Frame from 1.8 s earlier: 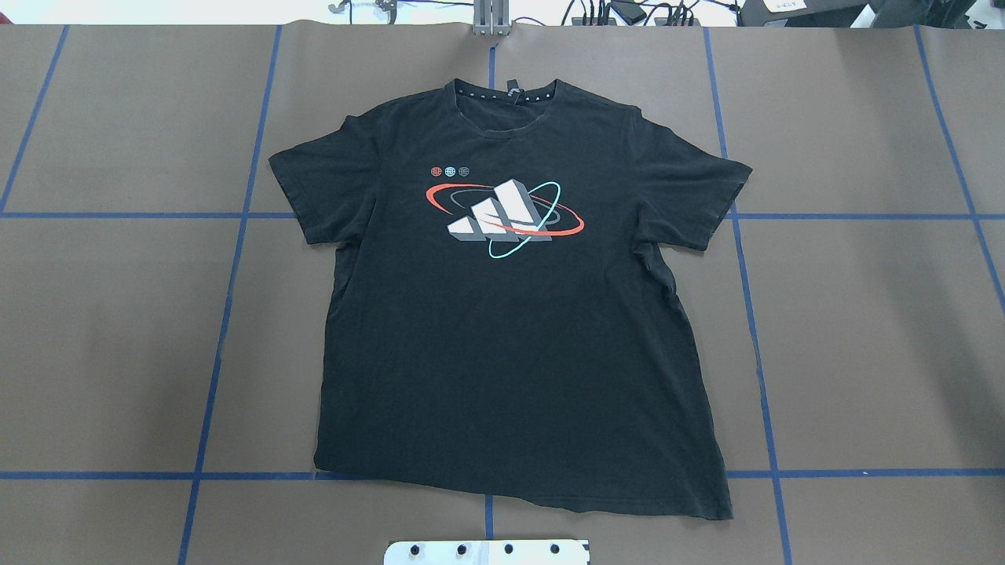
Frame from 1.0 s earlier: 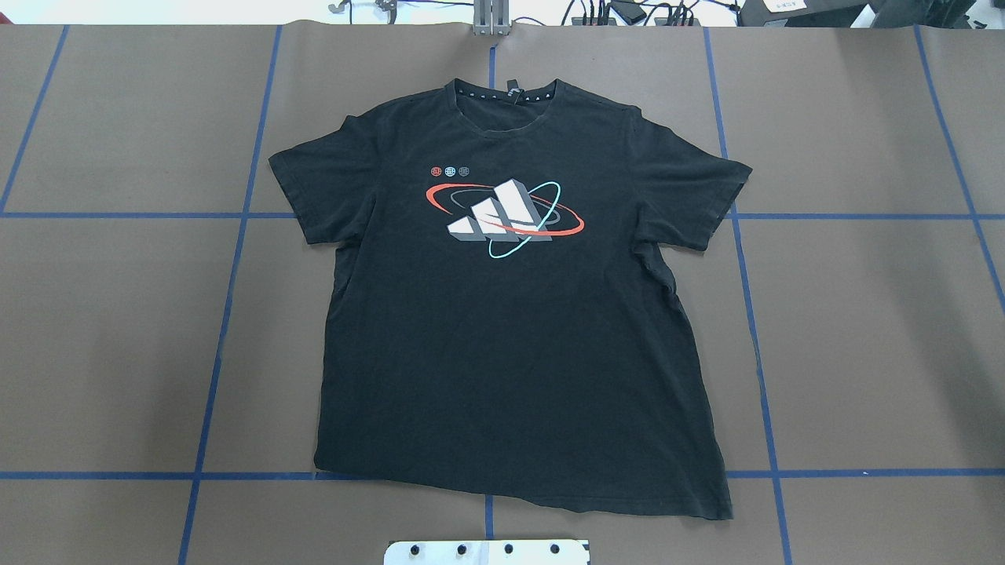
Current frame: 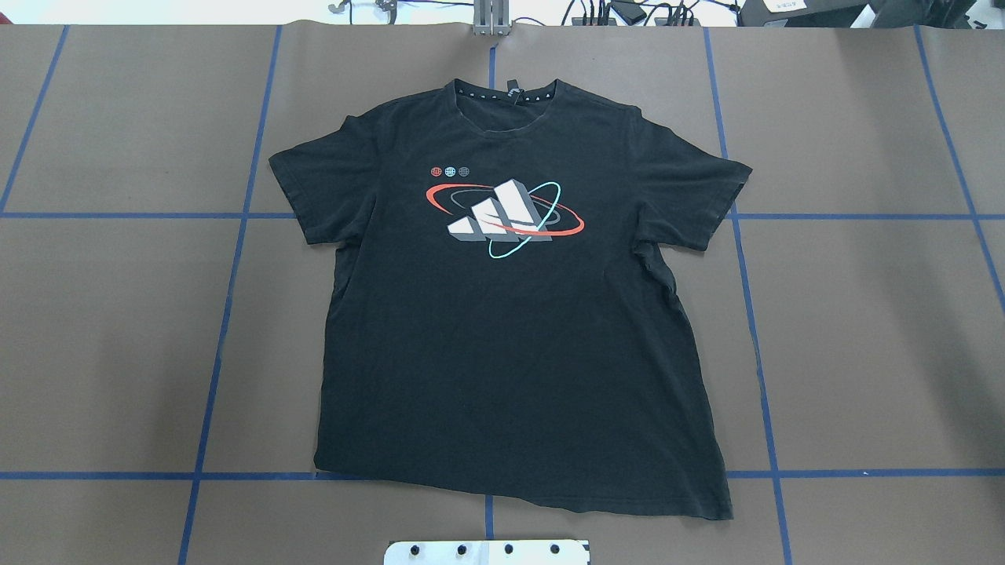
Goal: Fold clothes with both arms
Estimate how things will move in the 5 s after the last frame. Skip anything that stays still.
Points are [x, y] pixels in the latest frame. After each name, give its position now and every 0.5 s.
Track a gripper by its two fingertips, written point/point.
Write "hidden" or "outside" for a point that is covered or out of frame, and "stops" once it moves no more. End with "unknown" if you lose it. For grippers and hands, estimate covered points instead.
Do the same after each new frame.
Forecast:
robot's right gripper: outside [966, 242]/outside [871, 212]/[928, 211] [811, 191]/[865, 191] [760, 160]/[803, 159] [739, 146]/[775, 147] [733, 158]/[767, 159] [733, 174]/[765, 174] [734, 179]/[758, 179] [743, 176]/[743, 176] [729, 166]/[729, 166]

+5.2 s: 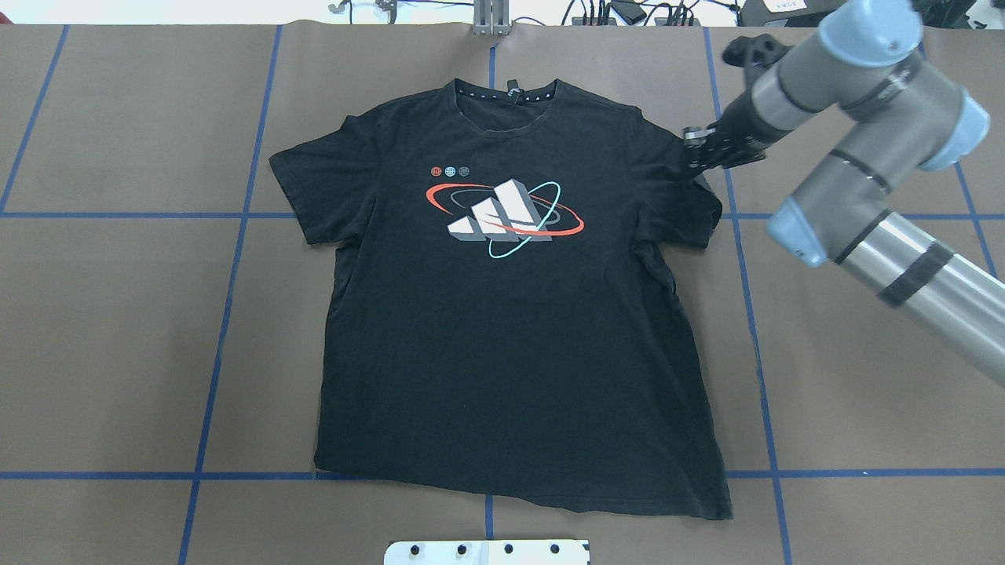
robot's left gripper: outside outside outside [6, 150]/[55, 166] [172, 131]/[217, 143] [238, 151]/[276, 161] [259, 158]/[285, 164] [262, 157]/[288, 162] [264, 158]/[287, 162] [269, 159]/[286, 163] [278, 161]/[278, 161]
robot's right gripper: [684, 172]/[684, 172] [597, 171]/[598, 171] [576, 173]/[576, 173] [554, 174]/[577, 177] [531, 177]/[583, 186] [572, 213]/[625, 224] [593, 225]/[646, 236] stops

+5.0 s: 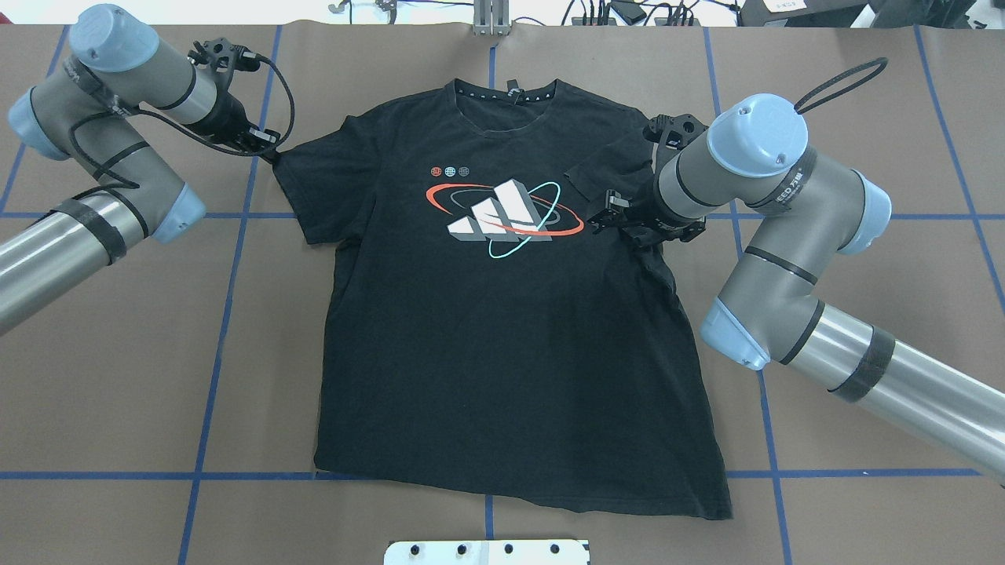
robot's left gripper: [278, 161]/[278, 161] [311, 133]/[311, 133] [391, 117]/[391, 117] [421, 113]/[422, 113] [416, 114]/[441, 107] [356, 160]/[400, 144] [353, 183]/[397, 166] [355, 198]/[399, 181] [353, 202]/[397, 186] [354, 205]/[398, 189] [356, 210]/[400, 194]
robot's right gripper: [596, 229]/[649, 240] [598, 229]/[651, 240] [608, 230]/[662, 242] [611, 231]/[664, 243] [618, 230]/[671, 243] [633, 287]/[684, 316] [667, 403]/[721, 437] [688, 463]/[741, 494] [698, 483]/[747, 510] [700, 490]/[746, 514] [699, 493]/[744, 517]

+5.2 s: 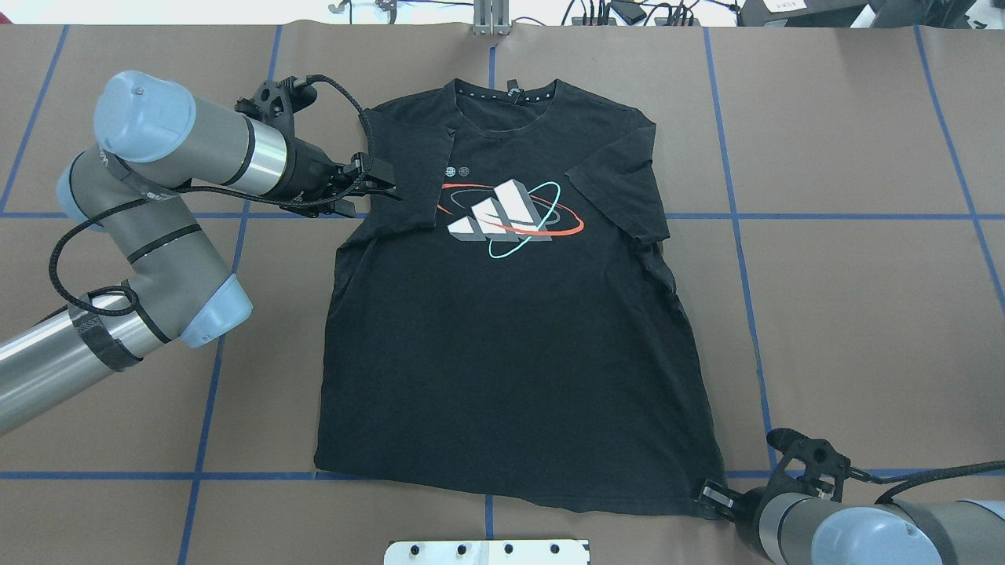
black printed T-shirt: [513, 309] [517, 312] [520, 314] [521, 315] [521, 315] [521, 315] [521, 315] [521, 316] [519, 324] [517, 331] [516, 337]
robot's left gripper: [357, 210]/[401, 194] [357, 211]/[401, 195] [357, 243]/[400, 220] [365, 340]/[414, 312] [347, 422]/[398, 399] [317, 458]/[366, 438] [322, 472]/[365, 454] [341, 470]/[347, 467] [345, 475]/[347, 475] [339, 484]/[341, 483] [332, 497]/[334, 496]
robot's right gripper: [701, 495]/[741, 516] [715, 503]/[727, 510] [741, 511]/[743, 512] [751, 513]/[753, 514] [751, 514]/[753, 515] [751, 516]/[752, 517] [751, 516]/[753, 517] [751, 516]/[753, 517] [751, 514]/[752, 515] [753, 511]/[754, 512] [762, 512]/[763, 513]

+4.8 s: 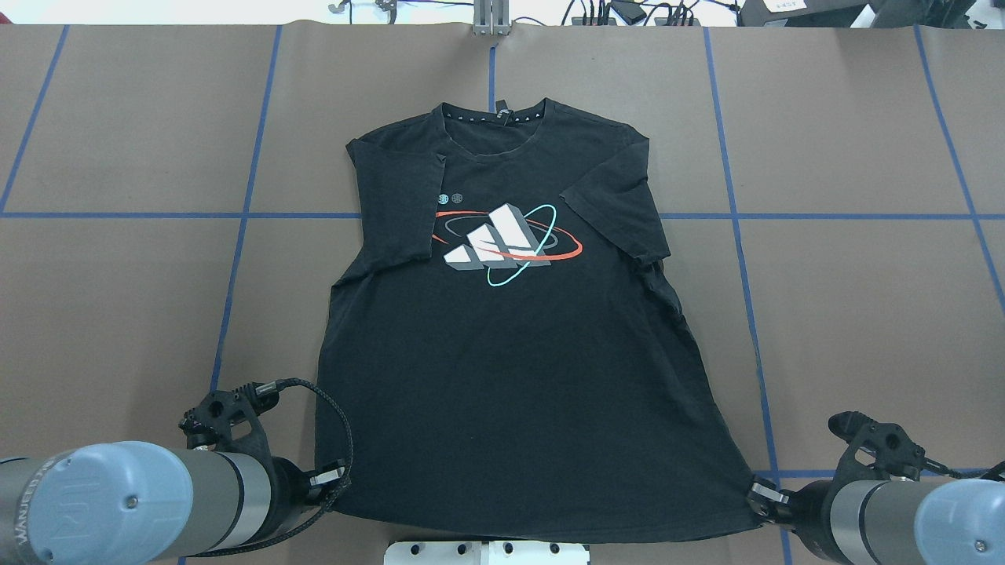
black printed T-shirt: [515, 336] [517, 335] [516, 317] [513, 268] [511, 242] [506, 223] [501, 210] stops
robot's left gripper: [331, 493]/[333, 492] [332, 495]/[334, 494] [350, 425]/[352, 424] [336, 326]/[338, 325] [341, 241]/[343, 241] [329, 188]/[331, 188] [318, 153]/[326, 150] [301, 130]/[335, 115] [308, 116]/[342, 101] stops
robot's right gripper: [760, 511]/[762, 513] [759, 512]/[760, 513] [772, 463]/[774, 465] [755, 347]/[756, 348] [725, 242]/[727, 244] [707, 197]/[709, 198] [678, 153]/[683, 156] [642, 110]/[677, 134] [660, 157]/[704, 197] [644, 242]/[685, 286] [644, 281]/[687, 322]

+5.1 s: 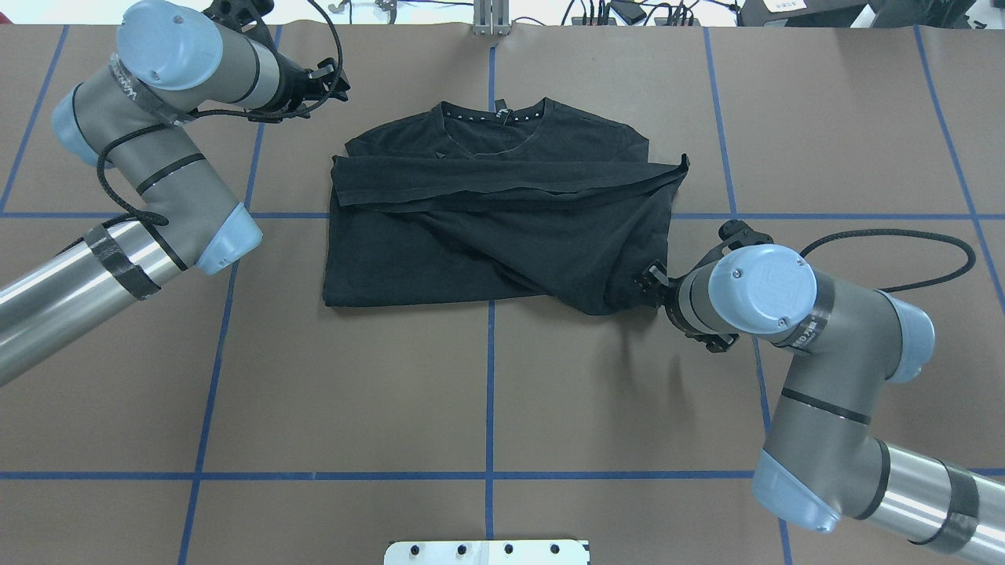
black printed T-shirt: [501, 210] [501, 210] [501, 210] [501, 210] [501, 210] [501, 210] [501, 210] [503, 212] [524, 224] [561, 285] [572, 361]
robot's left gripper: [309, 112]/[343, 96] [309, 113]/[343, 97] [306, 117]/[341, 101] [302, 117]/[337, 101] [298, 119]/[332, 104] [296, 120]/[331, 105] [291, 121]/[326, 106] [290, 120]/[325, 105] [291, 120]/[326, 105] [299, 122]/[334, 106] [320, 147]/[356, 133]
robot's right gripper: [646, 289]/[688, 328] [646, 315]/[679, 343] [640, 319]/[673, 346] [642, 312]/[677, 335] [640, 307]/[675, 324] [636, 305]/[671, 318] [634, 301]/[661, 310] [651, 298]/[652, 298] [686, 318]/[687, 318] [680, 442]/[680, 442] outside

